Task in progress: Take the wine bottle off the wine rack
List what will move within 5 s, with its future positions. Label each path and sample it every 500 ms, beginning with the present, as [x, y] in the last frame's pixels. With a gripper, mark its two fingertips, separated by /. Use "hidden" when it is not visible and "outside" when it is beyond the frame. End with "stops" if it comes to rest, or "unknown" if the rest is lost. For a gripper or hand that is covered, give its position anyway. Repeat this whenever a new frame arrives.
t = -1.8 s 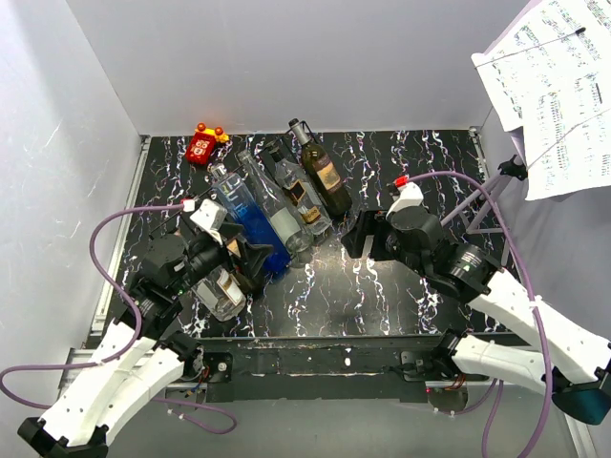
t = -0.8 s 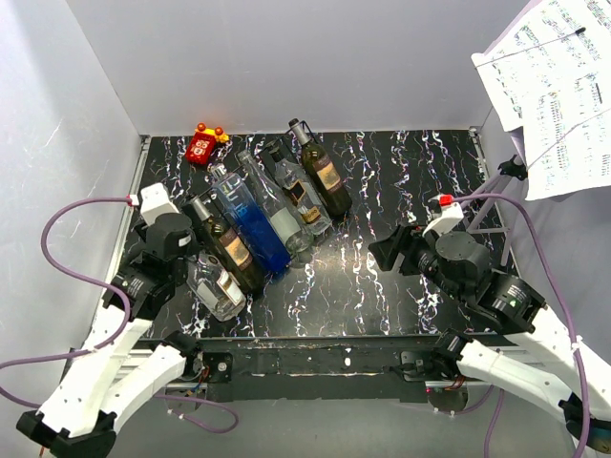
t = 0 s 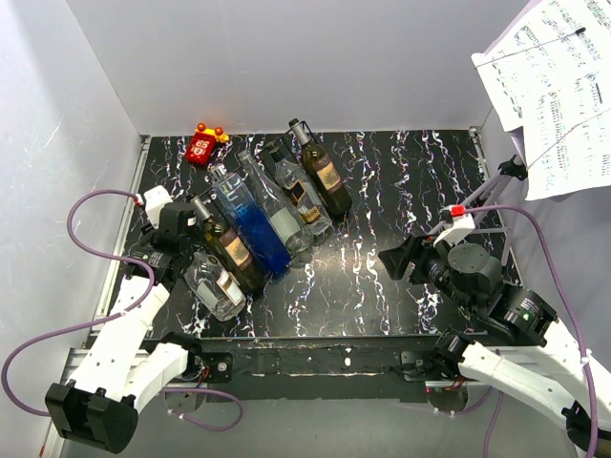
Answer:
squat clear bottle with white label: [214, 287] [214, 287] [215, 288] [219, 290] [238, 294] [268, 300] [306, 290] [322, 281] stops
robot's left gripper: [173, 244]/[191, 234] [175, 244]/[186, 237] [182, 244]/[193, 238] [193, 252]/[205, 250] [219, 258]/[229, 260] [250, 254]/[258, 259] [312, 254]/[319, 262] [323, 229]/[346, 254] [286, 208]/[322, 225] [188, 231]/[227, 226] [176, 240]/[215, 234]
robot's right gripper: [380, 252]/[404, 251] [384, 252]/[408, 251] [398, 255]/[421, 250] [399, 254]/[422, 249] [399, 254]/[422, 249] [397, 252]/[420, 247] [395, 253]/[418, 244] [394, 255]/[418, 246] [363, 256]/[385, 246] [326, 253]/[344, 241] [306, 253]/[323, 243]

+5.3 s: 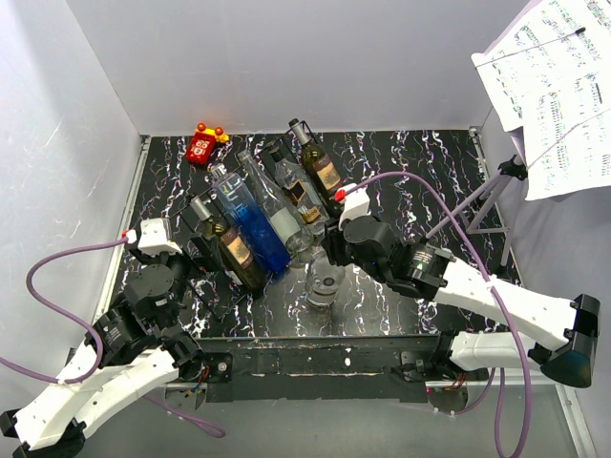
squat clear bottle with white label: [325, 277] [396, 224] [385, 188] [392, 152] stops
dark wine bottle with tan label: [232, 250] [232, 250] [232, 250] [232, 250] [232, 250] [232, 250] [232, 250] [232, 250] [230, 248] [229, 245] [244, 256]
robot's left gripper: [176, 240]/[215, 234] [178, 240]/[217, 235] [179, 240]/[218, 235] [180, 239]/[219, 235] [186, 239]/[225, 235] [180, 234]/[214, 223] [181, 215]/[209, 204] [190, 211]/[214, 202] [194, 205]/[205, 202] [195, 202]/[206, 200] [225, 222]/[234, 224]
robot's right gripper: [324, 240]/[334, 235] [393, 187]/[405, 186] [387, 139]/[397, 138] [397, 110]/[407, 110] [390, 100]/[417, 101] [367, 122]/[393, 117] [343, 214]/[362, 201] [350, 218]/[368, 205] [351, 220]/[369, 206] [360, 215]/[381, 201] [363, 218]/[385, 204]

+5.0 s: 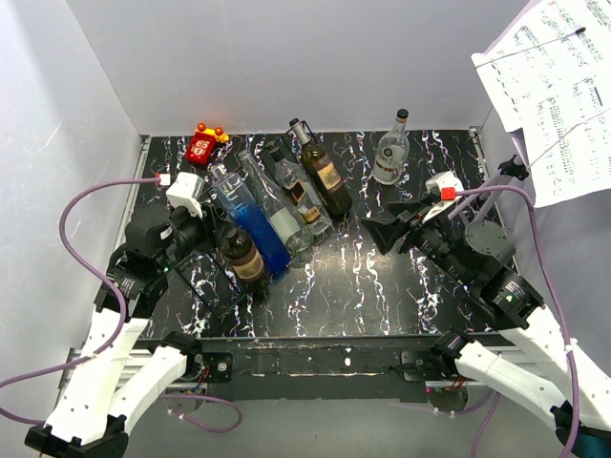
dark wine bottle with tan label: [241, 254] [289, 276] [321, 268] [324, 273] [324, 276] [323, 285] [378, 218] [411, 182] [419, 175] stops
robot's left gripper: [222, 220]/[232, 222] [281, 236]/[288, 242] [321, 232]/[327, 240] [321, 228]/[333, 243] [296, 206]/[326, 228] [229, 199]/[270, 209] [203, 221]/[244, 230] [206, 221]/[246, 231] [208, 222]/[248, 232] [209, 223]/[249, 233] [202, 217]/[242, 216]
robot's right gripper: [363, 217]/[385, 203] [371, 217]/[393, 203] [375, 226]/[398, 212] [347, 254]/[362, 234] [333, 255]/[345, 236] [321, 244]/[326, 238] [378, 178]/[387, 176] [417, 146]/[425, 145] [432, 137]/[441, 137] [431, 139]/[444, 141] [428, 139]/[451, 142]

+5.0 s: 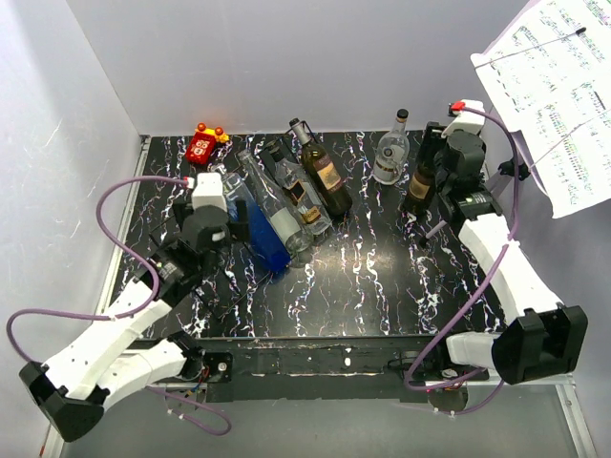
blue square bottle: [251, 221] [251, 221] [251, 221] [252, 221] [253, 221] [254, 221] [252, 221] [260, 227] [307, 258] [328, 264] [335, 267]
robot's left gripper: [201, 217]/[241, 215] [191, 197]/[222, 184] [203, 190]/[231, 175] [209, 192]/[238, 170] [215, 199]/[241, 179] [223, 202]/[240, 189] [226, 200]/[249, 192] [243, 211]/[266, 216] [297, 235]/[311, 250] [320, 236]/[333, 253] [330, 223]/[344, 249]
robot's right gripper: [428, 139]/[451, 142] [402, 161]/[422, 159] [380, 186]/[399, 181] [374, 191]/[392, 185] [375, 195]/[394, 189] [378, 197]/[397, 190] [378, 197]/[398, 190] [372, 205]/[391, 196] [367, 221]/[383, 208] [373, 228]/[391, 215] [367, 238]/[384, 223]

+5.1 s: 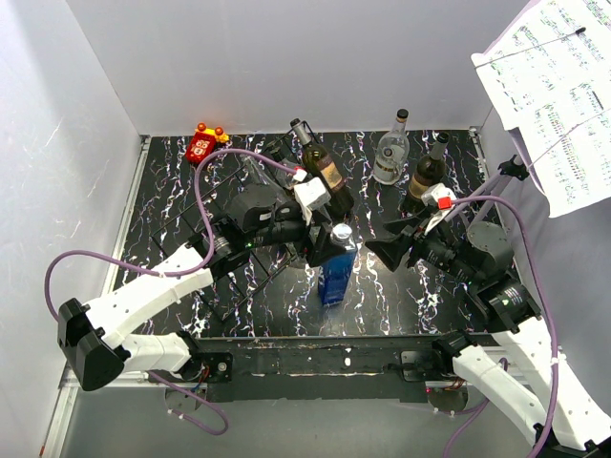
blue square bottle: [336, 267] [334, 267] [334, 267] [336, 264] [340, 258] [371, 195] [357, 144] [359, 136] stops
robot's left gripper: [331, 223]/[345, 249] [324, 214]/[344, 245] [251, 174]/[289, 184] [227, 200]/[264, 202] [215, 218]/[252, 222] [211, 220]/[248, 227] stops
robot's right gripper: [366, 240]/[383, 224] [361, 248]/[377, 232] [337, 248]/[359, 235] [315, 244]/[345, 233] [326, 231]/[349, 223] [360, 165]/[382, 160] [348, 113]/[369, 110] [354, 108]/[374, 108] [353, 83]/[378, 84] [353, 83]/[378, 82] [359, 83]/[372, 82]

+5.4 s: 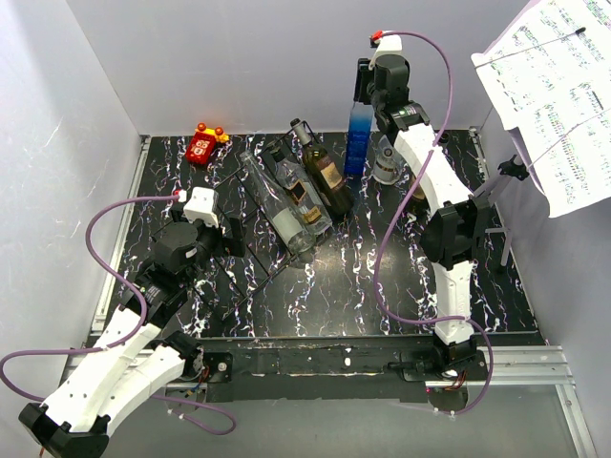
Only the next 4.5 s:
tall clear wine bottle: [279, 210] [279, 210] [279, 210] [279, 210] [279, 210] [281, 206] [285, 202] [322, 233] [362, 265] [406, 266]
robot's left gripper: [208, 219]/[246, 226] [215, 216]/[251, 216] [243, 163]/[264, 149] [247, 188]/[263, 174] [248, 183]/[261, 173] [252, 181]/[263, 174] [271, 166]/[285, 166] [319, 194]/[330, 200] [374, 227]/[382, 237] [423, 229]/[430, 240]
robot's right gripper: [359, 83]/[373, 82] [358, 91]/[383, 90] [382, 134]/[409, 132] [400, 165]/[426, 160] [393, 180]/[416, 175] [391, 182]/[415, 175] [397, 179]/[422, 170] [394, 187]/[413, 170] [400, 187]/[415, 168] [419, 190]/[433, 168]

